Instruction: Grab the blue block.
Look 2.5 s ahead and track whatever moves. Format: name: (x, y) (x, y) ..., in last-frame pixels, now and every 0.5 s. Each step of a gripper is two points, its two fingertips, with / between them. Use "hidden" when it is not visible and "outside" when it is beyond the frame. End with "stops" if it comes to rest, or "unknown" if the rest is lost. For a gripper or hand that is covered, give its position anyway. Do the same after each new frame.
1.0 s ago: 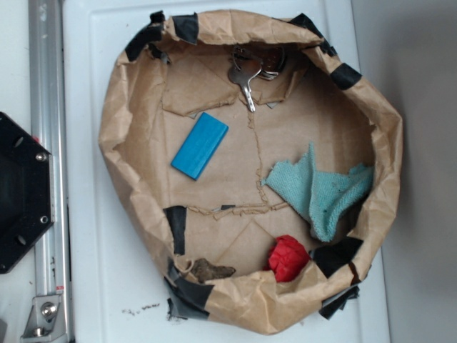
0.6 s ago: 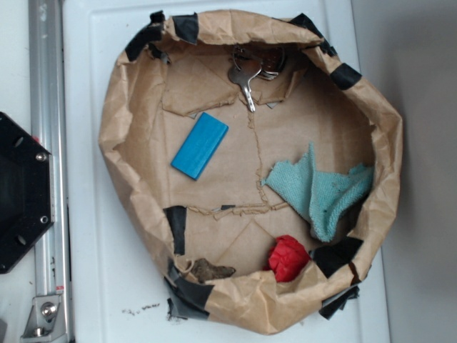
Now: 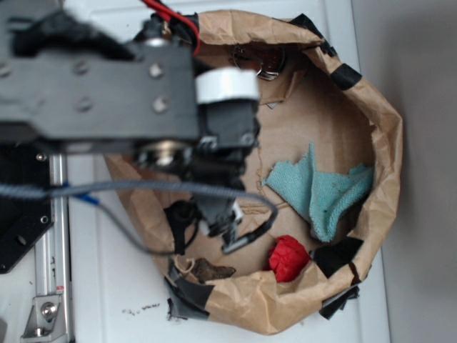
robot's right gripper: (163, 125)/(200, 198) (180, 111)/(223, 166) (168, 134)/(205, 181) (195, 132)/(231, 176) (194, 130)/(223, 163) (188, 123)/(218, 156)

